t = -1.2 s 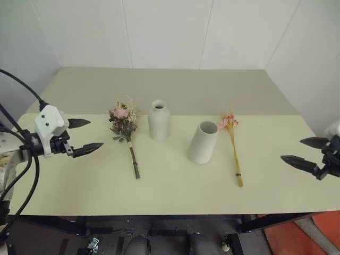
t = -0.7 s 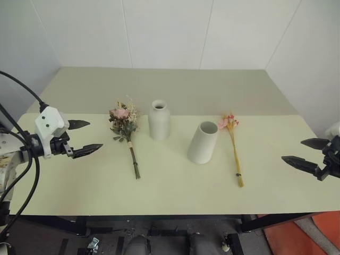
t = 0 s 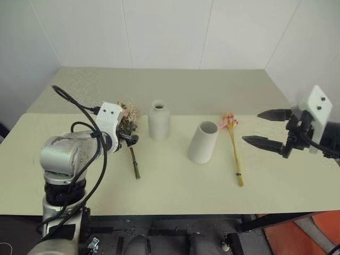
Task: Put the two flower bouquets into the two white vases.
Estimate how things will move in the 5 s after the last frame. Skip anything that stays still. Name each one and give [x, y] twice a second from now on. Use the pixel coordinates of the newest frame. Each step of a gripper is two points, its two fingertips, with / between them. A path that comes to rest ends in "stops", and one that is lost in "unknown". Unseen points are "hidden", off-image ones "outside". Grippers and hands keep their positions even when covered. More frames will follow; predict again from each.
pink rose and cream dried bouquet: [126, 132] [127, 131] [121, 117] [102, 71] [101, 30] [135, 24] [140, 31] [148, 39] [157, 55] [164, 68] [163, 68]
left gripper: [110, 136]/[137, 139] [120, 143]/[136, 143] [122, 130]/[127, 130] [113, 84]/[117, 83] [123, 45]/[126, 44] [149, 40]/[152, 39] [153, 53]/[155, 52] [157, 65]/[159, 64] [142, 78]/[153, 83] [124, 94]/[141, 106] [131, 109]/[141, 134]
right gripper: [257, 115]/[242, 137] [241, 108]/[227, 134] [241, 111]/[227, 137] [245, 113]/[230, 138] [247, 115]/[229, 139] [250, 118]/[230, 141] [249, 119]/[230, 142] [249, 119]/[230, 141] [252, 118]/[232, 140] [255, 117]/[235, 136] [243, 123]/[229, 141]

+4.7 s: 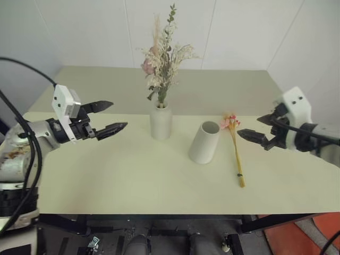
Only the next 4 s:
yellow-stemmed bouquet with pink flowers: [235, 146] [233, 145] [232, 145] [271, 63] [264, 38] [236, 56] [212, 81] [202, 93] [202, 94]
left gripper: [114, 103]/[128, 123] [142, 114]/[149, 142] [142, 116]/[150, 143] [142, 116]/[149, 143] [140, 116]/[148, 143] [140, 117]/[147, 143] [140, 116]/[148, 142] [139, 116]/[146, 142] [135, 115]/[142, 141]
right gripper: [257, 119]/[237, 132] [234, 126]/[224, 147] [231, 128]/[227, 144] [267, 63]/[263, 67] [257, 50]/[253, 49] [228, 71]/[225, 70] [219, 88]/[205, 91] [252, 113]/[232, 127] [287, 127]/[268, 149]

